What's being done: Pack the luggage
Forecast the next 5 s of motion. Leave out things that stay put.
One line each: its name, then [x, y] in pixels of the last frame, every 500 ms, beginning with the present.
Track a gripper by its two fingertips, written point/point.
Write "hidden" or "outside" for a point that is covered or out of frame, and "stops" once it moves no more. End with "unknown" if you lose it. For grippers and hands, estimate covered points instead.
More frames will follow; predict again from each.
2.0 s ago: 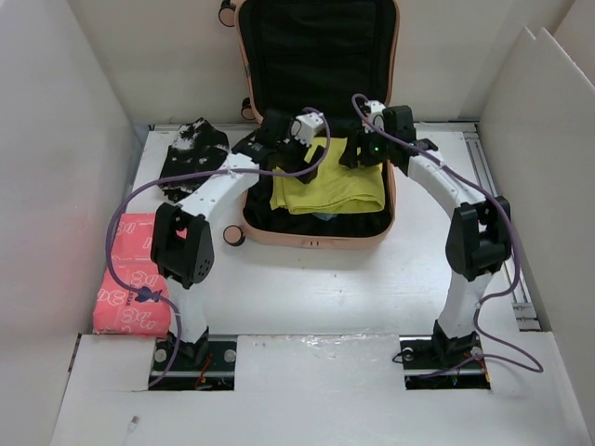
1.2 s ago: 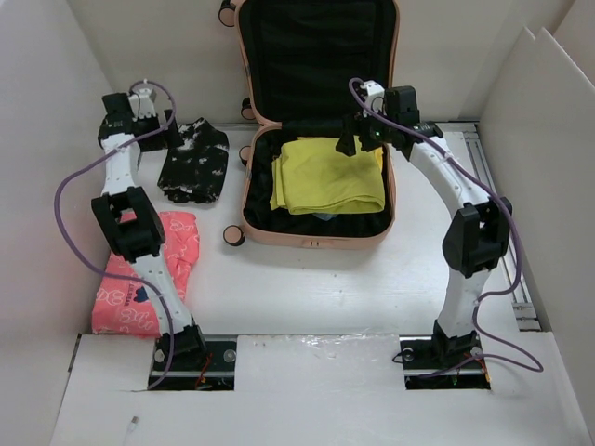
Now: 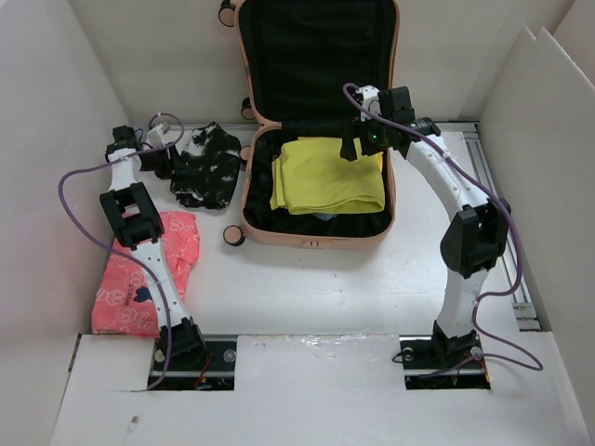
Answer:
black and white patterned garment: [206, 166] [193, 171] [189, 172] [189, 174] [194, 173] [198, 170] [196, 156] [198, 149] [234, 153] [257, 162] [262, 166]
robot's left gripper: [188, 175]/[193, 174] [167, 154]/[170, 153] [168, 173]/[172, 171] [159, 198]/[182, 190] [178, 191]/[184, 189] [187, 187]/[189, 184] [180, 145]/[178, 142] [183, 143]/[182, 140] [230, 132]/[229, 128] [251, 154]/[250, 149] [254, 159]/[253, 155]
robot's right gripper: [341, 154]/[364, 146] [351, 149]/[376, 140] [354, 153]/[380, 144] [355, 157]/[380, 148] [356, 149]/[382, 140] [360, 149]/[386, 141] [366, 145]/[394, 137] [366, 145]/[394, 136] [367, 145]/[395, 137] [370, 150]/[398, 140] [318, 164]/[342, 150]

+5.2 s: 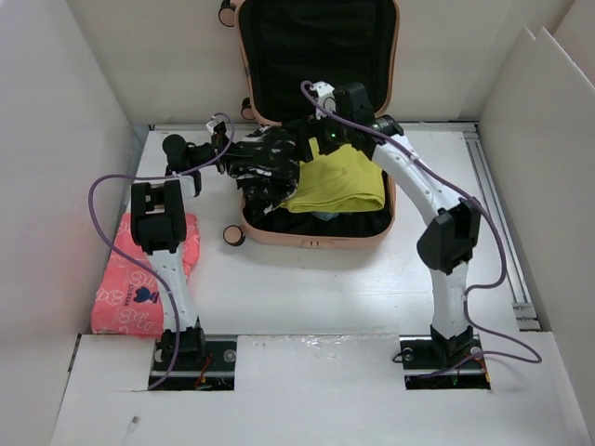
black and white patterned garment: [264, 167] [262, 169] [262, 166] [263, 166] [264, 169] [265, 170] [267, 170] [277, 172] [291, 173] [292, 176] [287, 184]
folded yellow garment: [328, 176] [328, 176] [328, 177] [328, 177] [330, 177] [331, 177] [333, 178] [342, 180] [352, 181] stops
robot's left gripper: [255, 160]/[254, 155] [257, 169]/[252, 144] [254, 166]/[250, 141] [248, 157]/[242, 134] [241, 111]/[236, 99] [230, 136]/[235, 120] [182, 150]/[210, 146] [202, 156]/[231, 161] [249, 154]/[273, 163] [263, 168]/[286, 179] [268, 171]/[291, 184]
robot's right gripper: [294, 156]/[316, 144] [274, 169]/[296, 166] [278, 172]/[283, 171] [282, 172]/[284, 172] [284, 173]/[287, 173] [285, 173]/[288, 173] [285, 173]/[288, 173] [302, 173]/[306, 173] [318, 171]/[322, 170] [310, 173]/[331, 170] [323, 137]/[330, 134]

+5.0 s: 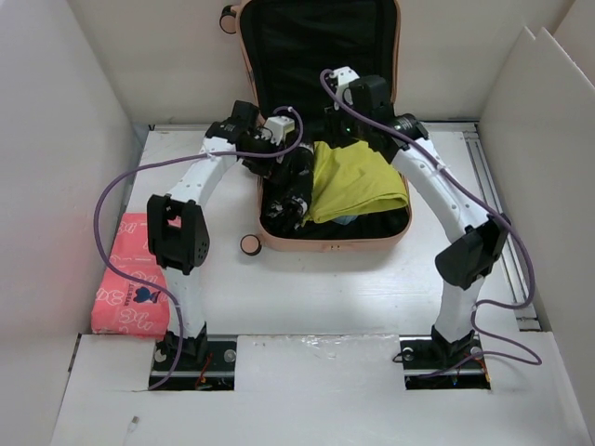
pink bear-print garment: [145, 273] [145, 273] [145, 273] [145, 273] [145, 273] [145, 273] [145, 273] [145, 273] [145, 273] [144, 272] [158, 267]
robot's left gripper: [268, 171]/[291, 184] [271, 163]/[293, 177] [272, 197]/[291, 210] [268, 142]/[290, 157] [276, 167]/[299, 173] [276, 162]/[299, 169] [222, 84]/[259, 101] [151, 203]/[182, 204] [137, 235]/[174, 236] [109, 255]/[146, 249] [119, 256]/[145, 251]
robot's right gripper: [323, 137]/[330, 134] [303, 168]/[304, 168] [294, 175]/[295, 175] [304, 162]/[313, 161] [359, 185]/[371, 185] [364, 195]/[377, 194] [356, 163]/[382, 156] [283, 172]/[283, 172] [273, 202]/[273, 202] [266, 209]/[269, 207] [267, 200]/[273, 194]

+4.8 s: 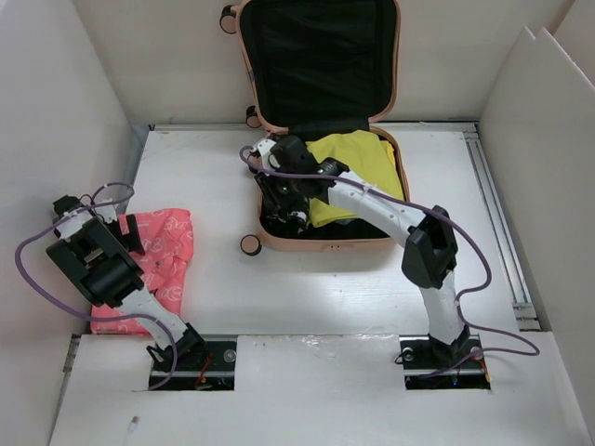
pink bear-print garment: [143, 271] [183, 260] [192, 257] [193, 258] [196, 262] [192, 255] [176, 228] [186, 208] [246, 122] [328, 157] [322, 172]
robot's left gripper: [113, 262]/[144, 252] [163, 236]/[189, 241] [137, 237]/[163, 244] [151, 253]/[171, 262] [175, 268]/[176, 268] [164, 246]/[165, 245] [154, 215]/[156, 215] [166, 176]/[167, 175] [225, 81]/[226, 82] [311, 120]/[312, 119] [294, 172]/[296, 171]
robot's right gripper: [265, 205]/[272, 199] [270, 198]/[277, 191] [272, 201]/[281, 193] [278, 202]/[287, 194] [283, 198]/[291, 190] [296, 189]/[304, 183] [301, 186]/[309, 180] [317, 173]/[326, 168] [361, 172]/[371, 169] [437, 186]/[448, 186] [383, 173]/[406, 170]

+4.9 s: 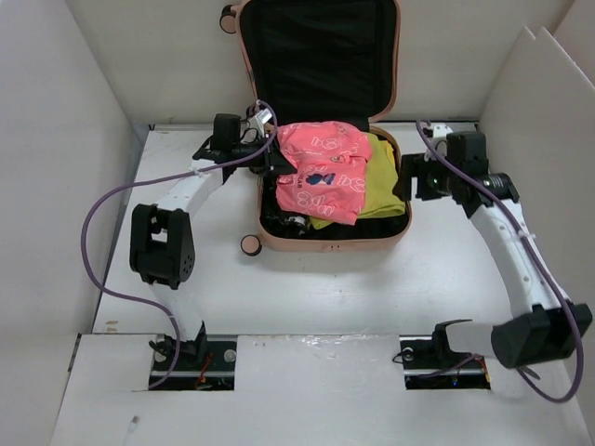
robot's left gripper: [296, 172]/[297, 171] [288, 176]/[298, 175] [296, 172]/[298, 172] [290, 171]/[305, 171] [274, 128]/[298, 136] [296, 182]/[304, 187] [282, 149]/[302, 158] [238, 91]/[266, 90] [241, 90]/[268, 90] [224, 83]/[249, 83] [197, 82]/[225, 86]
robot's right gripper: [393, 191]/[418, 187] [343, 161]/[362, 161] [341, 151]/[341, 151] [343, 148]/[361, 146] [368, 119]/[393, 111] [338, 210]/[338, 210] [346, 160]/[359, 155] [388, 75]/[414, 67] [384, 66]/[402, 63] [390, 69]/[391, 69] [394, 71]/[394, 70]

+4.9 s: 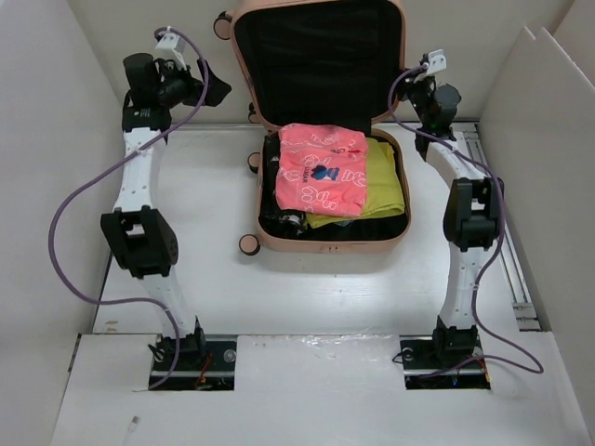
pink hard-shell suitcase: [324, 126] [327, 146] [326, 175] [322, 193] [322, 196] [327, 195] [336, 197] [336, 206] [336, 206] [334, 205] [317, 187]
folded yellow garment: [352, 179] [350, 192] [345, 206] hidden hidden hidden hidden hidden hidden hidden hidden
pink bear-print garment: [322, 170] [319, 178] [314, 187] hidden hidden hidden hidden hidden hidden hidden hidden
robot's left gripper: [201, 83]/[229, 86] [173, 122]/[202, 122] [157, 125]/[193, 127] [158, 127]/[193, 127] [185, 133]/[215, 140] [206, 178]/[231, 195] [263, 209]/[273, 243] [250, 178]/[266, 215] [218, 164]/[236, 195] [223, 178]/[234, 196] [227, 199]/[239, 219]
robot's right gripper: [393, 68]/[393, 68] [405, 94]/[405, 94] [406, 152]/[417, 146] [438, 208]/[471, 213] [422, 204]/[453, 212] [409, 195]/[437, 200] [376, 138]/[398, 130] [390, 131]/[417, 125] [433, 170]/[465, 170] [429, 239]/[458, 251] [391, 167]/[415, 172]

